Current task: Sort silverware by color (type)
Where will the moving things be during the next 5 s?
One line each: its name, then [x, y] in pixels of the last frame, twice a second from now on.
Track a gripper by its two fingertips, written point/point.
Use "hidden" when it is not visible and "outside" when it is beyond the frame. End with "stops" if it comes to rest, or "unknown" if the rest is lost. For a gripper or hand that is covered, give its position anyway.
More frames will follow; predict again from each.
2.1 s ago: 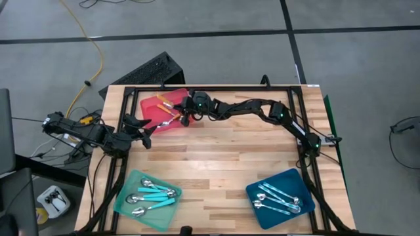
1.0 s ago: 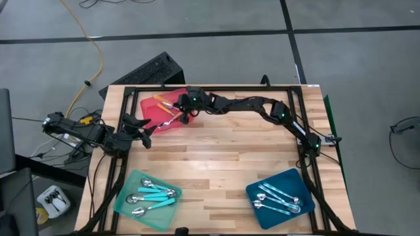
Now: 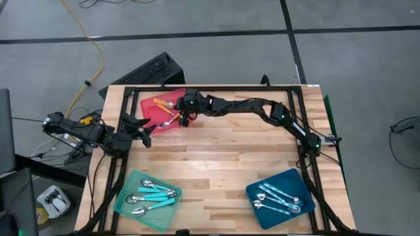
orange-handled spoon: [167, 104] [167, 104] [168, 106] [169, 108] [169, 111] [168, 114] stops
robot's right gripper: [174, 108]/[174, 107] [174, 108]/[174, 107] [174, 108]/[175, 107] [176, 108]/[177, 107] [177, 111]/[177, 110] [175, 113]/[175, 111] [176, 114]/[175, 113] stops

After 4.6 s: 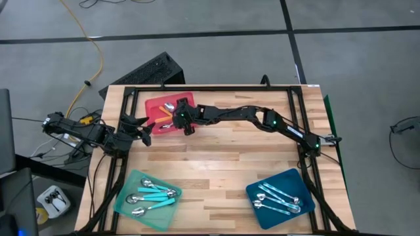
robot's right gripper: [177, 116]/[177, 115] [177, 116]/[177, 114] [177, 115]/[177, 114] [177, 116]/[177, 113] [176, 116]/[176, 112] [169, 107]/[169, 102] [179, 103]/[179, 98] [206, 104]/[205, 99] [221, 114]/[219, 109] [247, 111]/[245, 105] [258, 120]/[257, 115]

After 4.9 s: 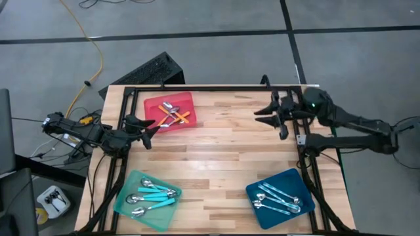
robot's left gripper: [156, 121]/[160, 126] [142, 108]/[146, 113] [151, 122]/[152, 127] [160, 138]/[159, 144] [158, 145]/[157, 153] [160, 145]/[159, 154] [165, 139]/[164, 147] [165, 134]/[165, 143] stops
robot's right gripper: [255, 118]/[254, 113] [265, 125]/[265, 120] [270, 129]/[268, 124] [268, 138]/[266, 133] [264, 143]/[263, 138] [263, 140]/[262, 136] [261, 139]/[261, 134] [261, 144]/[260, 139] stops

